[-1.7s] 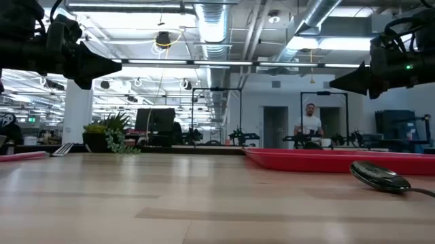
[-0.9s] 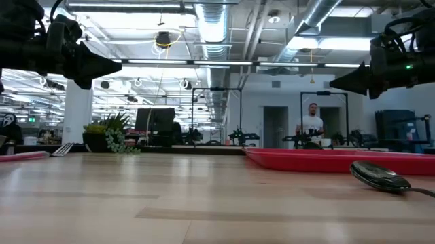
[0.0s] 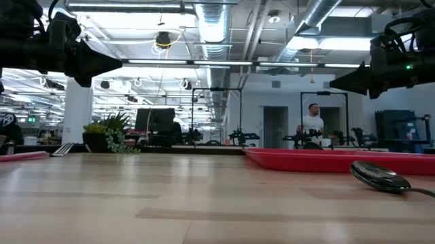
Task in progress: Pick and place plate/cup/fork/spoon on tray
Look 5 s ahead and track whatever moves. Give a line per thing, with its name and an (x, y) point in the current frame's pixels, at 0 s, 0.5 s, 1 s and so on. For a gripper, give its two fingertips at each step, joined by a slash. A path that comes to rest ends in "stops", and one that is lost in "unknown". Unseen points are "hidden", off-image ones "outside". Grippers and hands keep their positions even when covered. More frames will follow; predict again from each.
red plastic tray: (348, 161) (348, 161) (348, 161) (348, 161) (348, 161) (348, 161) (349, 161) (351, 161) (346, 158) (332, 150) (305, 137)
robot's left gripper: (122, 66)/(122, 66) (123, 62)/(123, 62) (162, 64)/(162, 64) (226, 85)/(226, 85) (250, 126)/(252, 124) (239, 153)/(250, 149) (243, 150)/(253, 146) (250, 159)/(260, 154) (259, 161)/(263, 158) (257, 153)/(258, 153) (243, 117)/(243, 117)

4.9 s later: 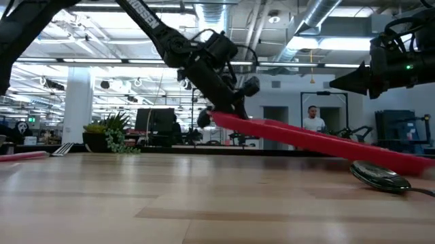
red plastic tray: (321, 143) (266, 131) (241, 132) (232, 136) (227, 141) (222, 146) (224, 145) (223, 145) (224, 146) (227, 148) (230, 150)
robot's left gripper: (248, 124)/(248, 123) (222, 102)/(222, 102) (217, 106)/(218, 106) (215, 120)/(215, 120) (220, 125)/(220, 125) (222, 128)/(222, 128) (224, 127)/(224, 127) (223, 127)/(223, 127) (224, 126)/(224, 126) (225, 126)/(225, 126) (227, 136)/(227, 136)

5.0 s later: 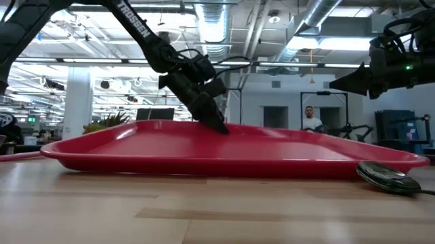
red plastic tray: (230, 150) (231, 152) (229, 153) (225, 154) (220, 155) (220, 159) (220, 163) stops
robot's left gripper: (227, 136)/(227, 136) (228, 137)/(227, 137) (227, 138)/(227, 138) (223, 135)/(222, 134) (221, 139)/(220, 139) (220, 139)/(219, 140) (215, 137)/(215, 137) (213, 130)/(213, 130) (221, 140)/(221, 140) (221, 150)/(221, 150) (235, 153)/(235, 153)

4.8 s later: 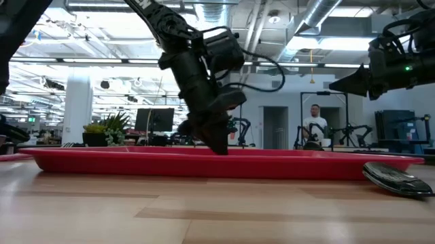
red plastic tray: (219, 163) (218, 163) (217, 163) (217, 163) (217, 163) (217, 163) (224, 163) (229, 163) stops
robot's left gripper: (226, 159)/(226, 159) (239, 143)/(239, 143) (173, 133)/(173, 133) (102, 132)/(102, 132) (96, 141)/(96, 141) (60, 145)/(60, 145) (78, 156)/(78, 156) (74, 152)/(74, 152) (142, 128)/(142, 128) (196, 96)/(196, 96) (186, 89)/(186, 89)

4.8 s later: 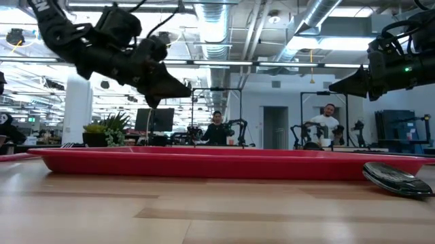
blue textured glass cup: hidden hidden hidden hidden hidden hidden hidden hidden hidden (313, 73) (298, 88)
robot's left gripper: (191, 94)/(191, 94) (186, 79)/(186, 79) (185, 73)/(185, 73) (164, 73)/(164, 73) (170, 62)/(170, 62) (189, 54)/(189, 54) (194, 48)/(194, 48) (193, 48)/(193, 48) (169, 57)/(169, 57) (140, 74)/(140, 74) (136, 63)/(136, 63)
robot's right gripper: (330, 88)/(330, 89) (329, 86)/(330, 87) (328, 65)/(328, 66) (337, 78)/(337, 78) (429, 31)/(429, 32) outside outside outside outside (317, 55)/(317, 56) (292, 69)/(292, 69)

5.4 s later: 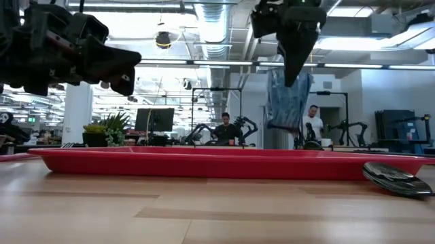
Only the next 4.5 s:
blue textured glass cup: (287, 100) (287, 116) (294, 127) (297, 130) (298, 131) (298, 131) (299, 130) (300, 131) stops
robot's right gripper: (290, 86)/(290, 86) (293, 104)/(292, 104) (296, 113)/(296, 113) (299, 116)/(299, 116) (299, 115)/(299, 116) (298, 115)/(298, 115) (299, 115)/(298, 116) (300, 115)/(300, 116) stops

